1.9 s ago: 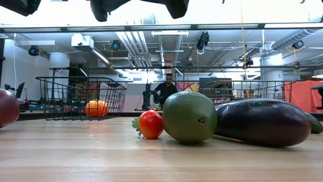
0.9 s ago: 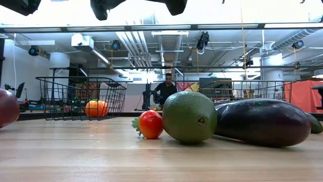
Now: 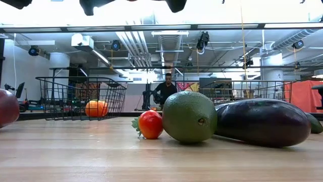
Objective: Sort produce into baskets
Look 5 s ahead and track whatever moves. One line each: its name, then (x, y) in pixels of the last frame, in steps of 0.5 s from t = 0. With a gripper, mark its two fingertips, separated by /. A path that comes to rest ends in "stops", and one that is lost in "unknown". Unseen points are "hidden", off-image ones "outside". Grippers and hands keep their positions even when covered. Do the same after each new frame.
red apple: hidden (106, 21) (94, 51) (92, 65) (90, 80) (95, 90) (96, 94) (94, 97) (92, 100) (90, 102) (88, 104)
robot's left gripper: outside (99, 23)/(107, 14) (88, 50)/(99, 48) (89, 70)/(97, 66) (89, 81)/(91, 80) (97, 87)/(95, 87) (93, 93)/(98, 91) (91, 96)/(97, 95) (89, 96)/(94, 96) (87, 100)/(92, 99) (84, 102)/(90, 102)
robot's right gripper: outside (147, 2)/outside (147, 9)/outside stops

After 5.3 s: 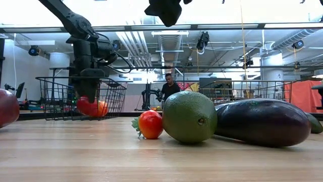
red apple: (87, 105) (83, 108) stops
green pear: hidden hidden hidden hidden hidden hidden hidden hidden hidden (247, 103) (208, 74)
robot's left gripper: (86, 102)/(92, 102) (86, 101)/(92, 101) (87, 80)/(93, 77) (96, 47)/(101, 37) (99, 31)/(103, 20) (99, 33)/(104, 23) (100, 33)/(104, 24) (100, 33)/(104, 24) (100, 33)/(104, 23) (100, 33)/(104, 24) (104, 29)/(108, 20)
robot's right gripper: (146, 12)/outside (146, 12)/outside (147, 11)/outside (145, 7)/(160, 2) (129, 6)/(140, 17) (248, 52)/(242, 60) (277, 61)/(244, 69) (286, 102)/(252, 102) (284, 118)/(251, 114) (272, 118)/(252, 115) (220, 83)/(212, 81)

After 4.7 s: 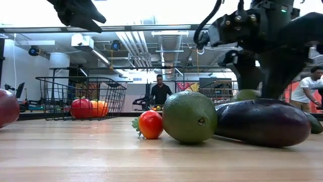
green pear: (247, 103) (182, 55) (158, 35) (133, 15) (124, 8) (124, 9) (120, 13) (114, 21) (100, 44) (85, 70) (79, 85)
robot's left gripper: (102, 31)/(105, 22) (109, 31)/(111, 20) (118, 12)/outside (125, 4)/outside (130, 2)/outside (129, 3)/outside (129, 4)/outside (114, 17)/(119, 13) (94, 47)/(99, 47) (80, 74)/(86, 75) (81, 83)/(85, 86)
robot's right gripper: (263, 109)/(246, 107) (187, 58)/(183, 59) (131, 18)/(134, 22) (123, 5)/(127, 15) (123, 4)/(126, 15) (123, 5)/(126, 15) (123, 4)/(128, 18) (142, 14)/(151, 27) (143, 18)/(153, 31) (144, 20)/(153, 32) (145, 22)/(155, 34)

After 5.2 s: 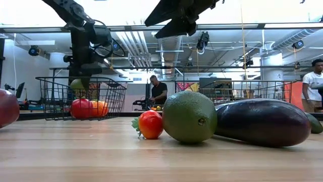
green pear: (79, 87) (84, 108) (81, 110) stops
orange carrot: hidden hidden hidden hidden hidden hidden hidden hidden (227, 102) (197, 60) (210, 60)
robot's left gripper: (81, 84)/(85, 87) (81, 84)/(87, 88) (87, 79)/(92, 82) (100, 56)/(104, 56) (101, 31)/(104, 28) (95, 19)/(96, 13) (96, 20)/(97, 16) stops
robot's right gripper: (147, 25)/(156, 37) (147, 25)/(156, 37) (152, 32)/(161, 44) (186, 66)/(198, 74) (235, 86)/(246, 86) (249, 104)/(260, 99) (247, 118)/(259, 115) (249, 124)/(257, 122) (239, 115)/(242, 114) (187, 59)/(190, 62) (215, 59)/(217, 59)

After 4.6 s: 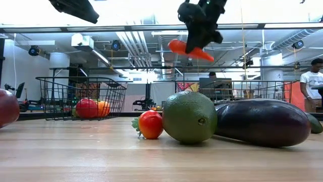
orange carrot: (189, 50) (216, 62) (227, 76) (229, 89) (230, 98) hidden hidden hidden hidden hidden hidden
robot's left gripper: (96, 22)/(98, 18) (96, 22)/(98, 18) (96, 22)/(98, 18) (96, 22)/(98, 18) (96, 22)/(98, 18) (96, 22)/(98, 18) (96, 22)/(98, 18) (95, 26)/(97, 22) (101, 38)/(103, 33) (101, 38)/(104, 32) (105, 33)/(107, 26)
robot's right gripper: (188, 54)/(191, 56) (220, 63)/(223, 62) (226, 85)/(229, 84) (227, 97)/(230, 96) (231, 102)/(234, 101) (229, 101)/(233, 100) (228, 102)/(234, 100) (226, 95)/(232, 94) (207, 70)/(213, 72) (204, 54)/(210, 61) (260, 55)/(267, 62)

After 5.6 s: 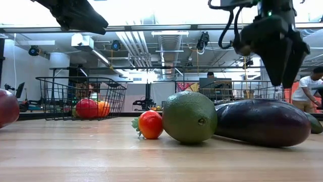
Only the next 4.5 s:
green cucumber: (288, 122) (288, 122) (288, 122) (288, 119) (259, 100) (191, 44) (218, 61) (255, 81) (261, 85) hidden
robot's right gripper: (278, 86)/(289, 88) (274, 104)/(287, 108) (273, 120)/(286, 122) (273, 120)/(281, 121) (250, 100)/(255, 103) (187, 43)/(191, 48) (215, 63)/(219, 62) (252, 83)/(256, 81) (258, 87)/(262, 83) (258, 89)/(264, 84)

